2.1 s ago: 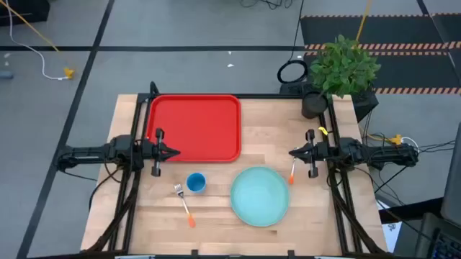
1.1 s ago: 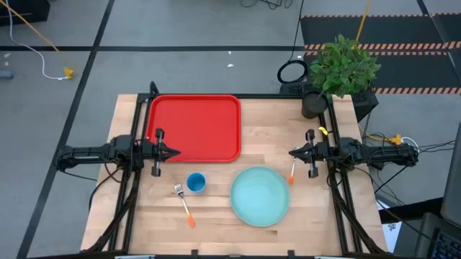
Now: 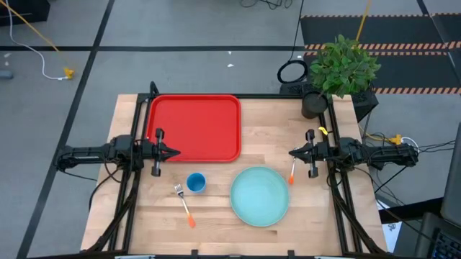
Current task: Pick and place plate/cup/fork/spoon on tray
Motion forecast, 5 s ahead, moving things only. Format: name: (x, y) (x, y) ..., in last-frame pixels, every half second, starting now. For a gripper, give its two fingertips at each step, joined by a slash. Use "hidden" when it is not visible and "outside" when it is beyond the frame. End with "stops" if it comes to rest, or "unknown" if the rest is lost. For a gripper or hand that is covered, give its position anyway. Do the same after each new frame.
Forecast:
blue cup: (196, 183) (196, 183) (196, 183) (196, 183) (196, 183) (196, 183) (196, 183) (196, 183) (196, 183) (195, 181) (193, 168)
robot's left gripper: (181, 153)/(181, 153) (180, 151)/(180, 152) (163, 151)/(163, 151) (169, 142)/(169, 142) (182, 146)/(182, 146) (190, 160)/(190, 160) (193, 182)/(192, 185) (197, 192)/(194, 201) (193, 186)/(190, 195) (189, 187)/(188, 189) (188, 177)/(188, 178)
robot's right gripper: (290, 153)/(290, 153) (290, 153)/(290, 153) (290, 152)/(290, 152) (291, 151)/(291, 151) (294, 148)/(294, 148) (294, 139)/(294, 139) (274, 144)/(274, 144) (272, 148)/(272, 148) (272, 153)/(272, 153) stops

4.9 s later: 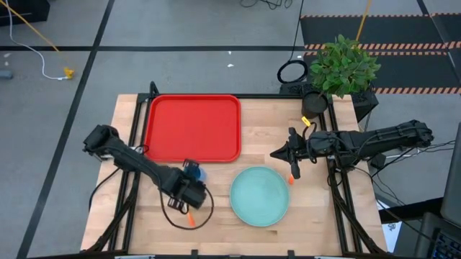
blue cup: (196, 176) (183, 139) hidden hidden hidden (158, 99) (158, 99) hidden (158, 99) stops
robot's left gripper: (190, 182)/(190, 182) (177, 146)/(177, 147) (168, 115)/(168, 115) (161, 106)/(161, 106) (160, 106)/(160, 106) (161, 103)/(161, 105) (156, 97)/(158, 100) (166, 102)/(169, 105) (194, 124)/(195, 128) (201, 154)/(202, 158) (201, 162)/(202, 167)
robot's right gripper: (271, 154)/(271, 154) (271, 154)/(271, 154) (271, 154)/(271, 154) (271, 154)/(271, 154) (271, 154)/(271, 154) (271, 155)/(271, 155) (271, 154)/(271, 154) (267, 172)/(266, 169) (272, 210)/(270, 203) (277, 220)/(274, 214) (277, 221)/(275, 215)

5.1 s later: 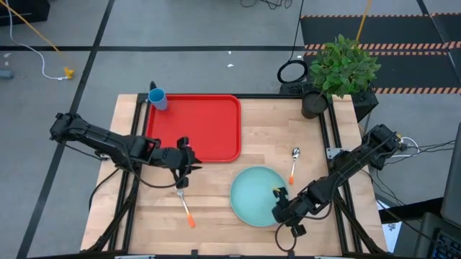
teal plate: (259, 196) (259, 196) (258, 195) (254, 188) (235, 160) (212, 124) (194, 116) (191, 122) (191, 126) stops
robot's left gripper: (202, 163)/(202, 167) (202, 164)/(202, 169) (202, 164)/(202, 169) (200, 170)/(200, 174) (189, 187)/(189, 192) (185, 198)/(185, 202) (182, 203)/(181, 207) stops
robot's right gripper: (278, 221)/(276, 215) (276, 223)/(274, 217) (275, 220)/(275, 220) (271, 213)/(271, 213) (252, 183)/(252, 183) (225, 151)/(225, 151) (204, 142)/(204, 142) (200, 146)/(200, 146) (200, 147)/(200, 147) (199, 148)/(199, 145) (199, 145)/(198, 141)

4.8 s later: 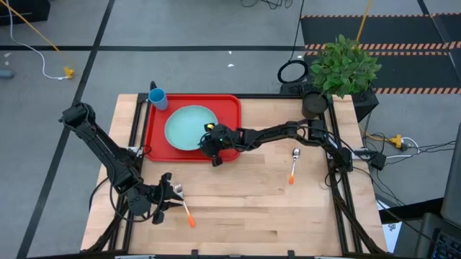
fork with orange handle: (185, 206) (185, 206) (185, 206) (185, 206) (185, 206) (185, 206) (185, 206) (189, 204) (198, 195) (212, 176) (218, 153)
robot's left gripper: (183, 201)/(182, 206) (183, 201)/(182, 206) (183, 203)/(183, 207) (183, 205)/(182, 209) (184, 199)/(182, 203) (185, 197)/(183, 201) (183, 198)/(181, 202) (184, 199)/(183, 200) (195, 194)/(195, 194) (207, 171)/(207, 172) (215, 150)/(215, 151)
robot's right gripper: (199, 147)/(198, 144) (201, 146)/(201, 140) (232, 163)/(231, 156) (251, 180)/(249, 173) (259, 175)/(257, 168) (258, 176)/(257, 169) (258, 176)/(257, 169) (258, 176)/(257, 169) (252, 168)/(252, 160) (236, 160)/(238, 153) (226, 157)/(229, 151)

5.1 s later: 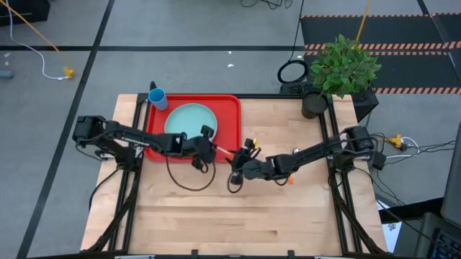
fork with orange handle: (219, 148) (220, 147) (221, 146) (221, 147) (221, 146) (221, 145) (223, 137) (219, 133) (221, 130) (225, 126) (228, 124)
robot's left gripper: (216, 146)/(216, 147) (216, 144)/(216, 144) (217, 144)/(217, 145) (217, 145)/(217, 146) (218, 146)/(218, 147) (220, 145)/(220, 146) (207, 132)/(207, 134) (208, 129)/(208, 130) (209, 129)/(211, 132) (227, 128)/(231, 133) (223, 125)/(228, 129)
robot's right gripper: (226, 156)/(229, 150) (226, 152)/(229, 144) (228, 148)/(230, 145) (227, 148)/(229, 144) (228, 147)/(229, 146) (228, 146)/(228, 146) (232, 139)/(232, 139) (223, 136)/(223, 136) (230, 131)/(230, 131) stops

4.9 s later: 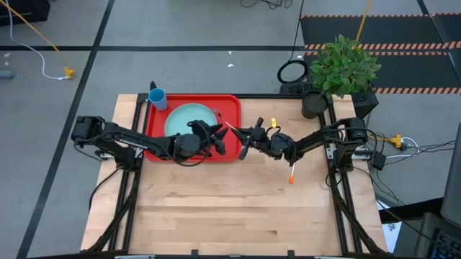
fork with orange handle: (228, 124) (227, 123) (227, 122) (227, 122) (229, 124) (233, 127) stops
robot's left gripper: (223, 125)/(228, 129) (225, 125)/(230, 128) (226, 124)/(232, 127) (226, 124)/(232, 126) (227, 121)/(232, 124) (228, 123)/(233, 126) (229, 122)/(234, 126) (236, 117)/(244, 123) (238, 117)/(244, 121) (240, 122)/(245, 128) (237, 119)/(243, 125)
robot's right gripper: (232, 128)/(232, 128) (232, 128)/(232, 128) (232, 128)/(232, 128) (232, 128)/(232, 128) (232, 128)/(232, 128) (233, 128)/(233, 128) (237, 129)/(237, 129) (236, 131)/(236, 131) (238, 128)/(238, 128) (241, 127)/(241, 127) (242, 125)/(242, 125)

